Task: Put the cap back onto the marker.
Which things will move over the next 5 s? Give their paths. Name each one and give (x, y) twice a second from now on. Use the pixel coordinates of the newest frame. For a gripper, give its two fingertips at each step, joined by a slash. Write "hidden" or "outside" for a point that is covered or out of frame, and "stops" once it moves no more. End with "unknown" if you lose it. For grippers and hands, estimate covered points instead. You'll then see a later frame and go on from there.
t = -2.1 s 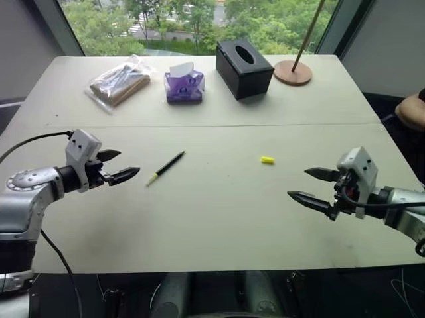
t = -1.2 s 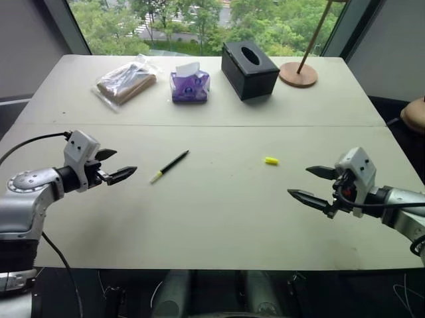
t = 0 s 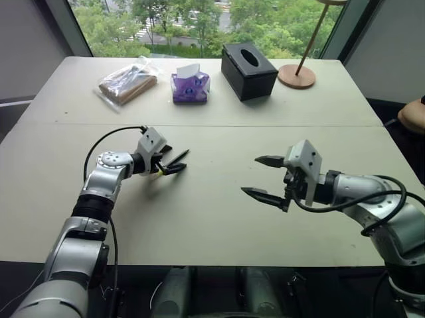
black marker with yellow end: (170, 166) (169, 165) (165, 165) (172, 156) (181, 153) (182, 151) (187, 152) (202, 153) (207, 154) stops
yellow marker cap: hidden hidden (269, 159) (266, 158) (263, 158) (262, 157) (258, 155) (249, 147) (246, 150) stops
left gripper: (173, 148)/(187, 165) (176, 154)/(182, 162) (174, 158)/(177, 163) (181, 151)/(184, 156) (191, 148)/(193, 154) (192, 147)/(194, 152) (197, 147)/(199, 153) (212, 150)/(213, 155) (218, 151)/(218, 156) stops
right gripper: (254, 160)/(240, 188) (260, 157)/(245, 184) (282, 153)/(264, 174) (277, 154)/(263, 169) (267, 152)/(259, 163) (263, 154)/(259, 160) (259, 153)/(256, 158) (249, 144)/(246, 151) (247, 147)/(244, 154) stops

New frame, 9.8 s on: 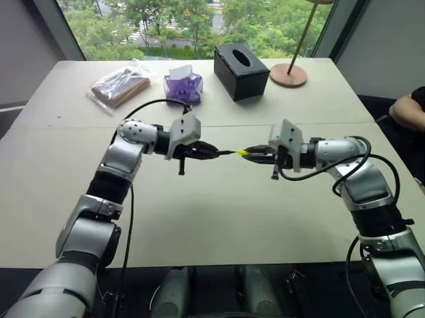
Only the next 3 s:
black marker with yellow end: (209, 153) (211, 154) (212, 158) (210, 157) (201, 157) (177, 152) (163, 150)
yellow marker cap: (244, 152) (243, 153) (239, 158) (236, 159) (226, 157) (194, 142) (174, 133)
left gripper: (218, 150)/(220, 156) (220, 151)/(221, 157) (221, 155)/(221, 161) (221, 155)/(221, 160) (212, 155)/(212, 160) (184, 147)/(187, 150) (167, 142)/(172, 144)
right gripper: (244, 150)/(242, 156) (244, 150)/(241, 157) (239, 155)/(237, 162) (236, 155)/(234, 163) (244, 152)/(241, 175) (263, 137)/(251, 163) (270, 127)/(250, 148)

